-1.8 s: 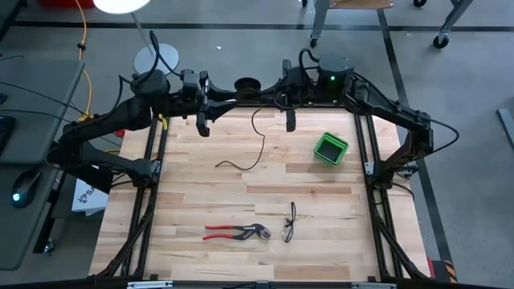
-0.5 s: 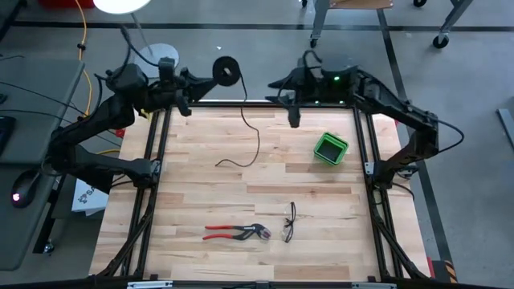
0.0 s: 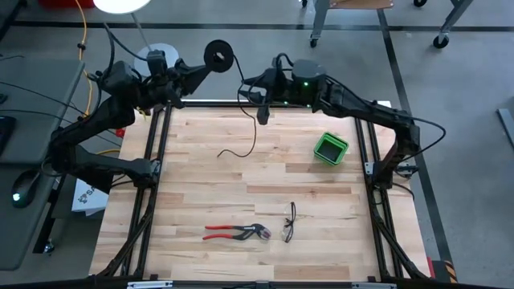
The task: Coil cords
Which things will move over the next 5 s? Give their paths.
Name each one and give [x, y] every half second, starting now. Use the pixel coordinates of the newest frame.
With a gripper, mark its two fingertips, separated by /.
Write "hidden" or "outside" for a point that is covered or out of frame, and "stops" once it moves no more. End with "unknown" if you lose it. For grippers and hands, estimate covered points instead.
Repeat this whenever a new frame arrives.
black spool of cord: [218, 56] [216, 52] [223, 48] [228, 52] [233, 62] [237, 72] [229, 73] [217, 65] [213, 60] [216, 57] [217, 57]
robot's left gripper: [212, 66]/[212, 66] [209, 62]/[209, 62] [208, 53]/[208, 53] [226, 67]/[226, 67] [228, 73]/[228, 73] [231, 83]/[231, 83] [222, 78]/[222, 78] [207, 75]/[207, 75] [209, 70]/[209, 70] [210, 69]/[210, 69] [213, 69]/[213, 69]
robot's right gripper: [238, 92]/[241, 83] [239, 83]/[241, 79] [232, 89]/[232, 89] [223, 87]/[223, 87] [225, 81]/[225, 81] [227, 76]/[227, 76] [227, 82]/[227, 82] [244, 86]/[247, 80] [238, 101]/[239, 91] [233, 102]/[234, 91] [230, 100]/[232, 92]

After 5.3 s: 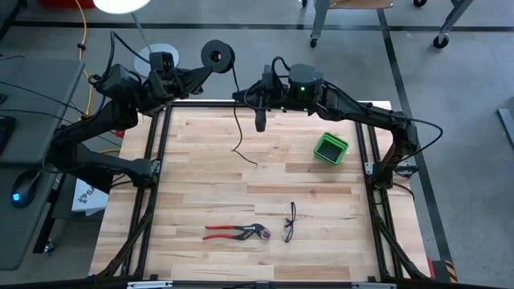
black spool of cord: [218, 57] [226, 63] [234, 69] [239, 74] [234, 90] [226, 103] [221, 111] [219, 114] [217, 125] [215, 134] [214, 131]
robot's left gripper: [212, 68]/[212, 68] [225, 70]/[225, 70] [232, 77]/[232, 77] [233, 84]/[233, 84] [228, 104]/[228, 104] [221, 116]/[221, 116] [211, 122]/[211, 122] [211, 124]/[211, 124] [209, 134]/[209, 134] [207, 141]/[207, 141] [204, 140]/[204, 140]
robot's right gripper: [233, 96]/[233, 96] [219, 105]/[219, 105] [220, 88]/[220, 88] [216, 81]/[216, 81] [214, 82]/[214, 82] [213, 87]/[213, 87] [213, 89]/[213, 89] [213, 97]/[214, 89] [214, 103]/[216, 93] [217, 107]/[218, 97] [241, 101]/[241, 92]

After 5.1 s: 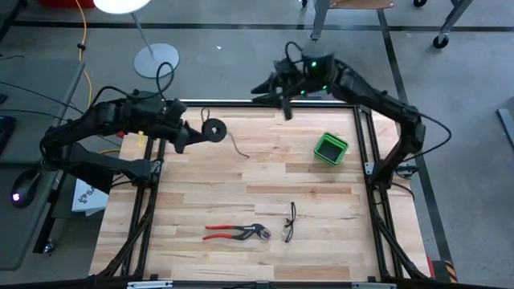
black spool of cord: [214, 130] [221, 132] [219, 154] [223, 151] [221, 154] [220, 153] [221, 153] [222, 154] stops
robot's left gripper: [207, 138]/[207, 138] [211, 138]/[211, 138] [213, 111]/[213, 111] [212, 125]/[212, 125] [219, 154]/[219, 154] [217, 143]/[222, 145] [214, 146]/[220, 150] [215, 149]/[221, 152] [216, 152]/[216, 152] [218, 135]/[218, 135] [217, 139]/[222, 144]
robot's right gripper: [251, 103]/[250, 95] [252, 128]/[250, 120] [248, 119]/[247, 111] [256, 124]/[255, 116] [263, 123]/[262, 115] [262, 129]/[261, 122] [260, 131]/[260, 124] [260, 129]/[260, 122] [260, 129]/[260, 122] [263, 125]/[263, 117] [266, 133]/[266, 125]

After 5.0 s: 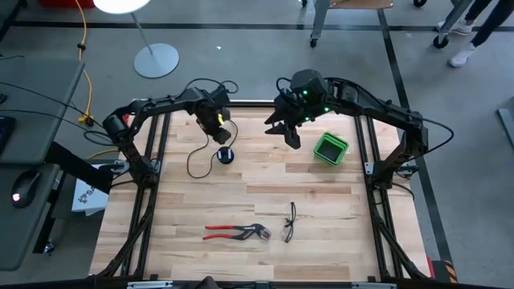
black spool of cord: [226, 155] [226, 155] [226, 155] [226, 155] [225, 141] [227, 119] [232, 98] [237, 91] [242, 87] [244, 98] [243, 96]
robot's left gripper: [217, 139]/[222, 144] [216, 147]/[223, 154] [216, 147]/[223, 154] [217, 151]/[222, 156] [221, 142]/[222, 143] [215, 109]/[216, 110] [224, 96]/[225, 98] [228, 92]/[229, 94] [227, 96]/[230, 101] [224, 100]/[226, 108] [229, 105]/[229, 113]
robot's right gripper: [266, 133]/[266, 125] [266, 132]/[266, 124] [266, 132]/[266, 124] [266, 132]/[266, 124] [264, 129]/[264, 121] [250, 115]/[249, 108] [238, 104]/[239, 97] [238, 100]/[238, 98] [242, 98]/[242, 97] [251, 108]/[251, 108] [249, 104]/[249, 104]

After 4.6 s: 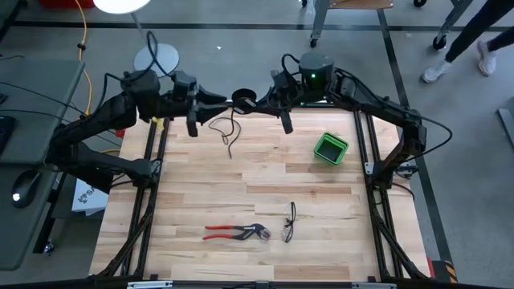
black spool of cord: [244, 101] [243, 95] [243, 94] [243, 93] [243, 92] [242, 90] [232, 73] [215, 46] [222, 43] stops
robot's left gripper: [226, 99]/[227, 107] [232, 105]/[232, 113] [225, 98]/[227, 106] [232, 98]/[234, 105] [239, 99]/[240, 102] [237, 97]/[238, 97] [219, 75]/[219, 76] [207, 47]/[207, 47] [222, 51]/[221, 51] stops
robot's right gripper: [250, 109]/[250, 109] [249, 104]/[249, 104] [249, 105]/[249, 105] [248, 102]/[248, 102] [248, 102]/[248, 102] [248, 102]/[248, 102] [252, 109]/[253, 101] [230, 92]/[232, 80] [230, 90]/[233, 79] [227, 95]/[231, 85] [226, 93]/[226, 92]

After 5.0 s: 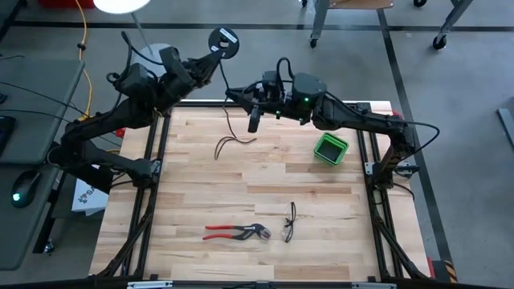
black spool of cord: [223, 43] [214, 48] [211, 53] [227, 77] [232, 87] [238, 89] [243, 87] [243, 100] stops
robot's left gripper: [222, 51]/[222, 51] [211, 54]/[211, 54] [211, 62]/[211, 62] [223, 90]/[223, 90] [228, 96]/[229, 97] [233, 98]/[233, 99] [224, 101]/[226, 108] [227, 103]/[228, 111] [230, 106]/[230, 115] [238, 110]/[238, 119] [238, 107]/[239, 112]
robot's right gripper: [226, 93]/[226, 92] [239, 85]/[239, 85] [244, 84]/[244, 84] [244, 90]/[245, 83] [244, 97]/[244, 89] [245, 94]/[245, 94] [252, 91]/[252, 91] [251, 105]/[251, 105] stops

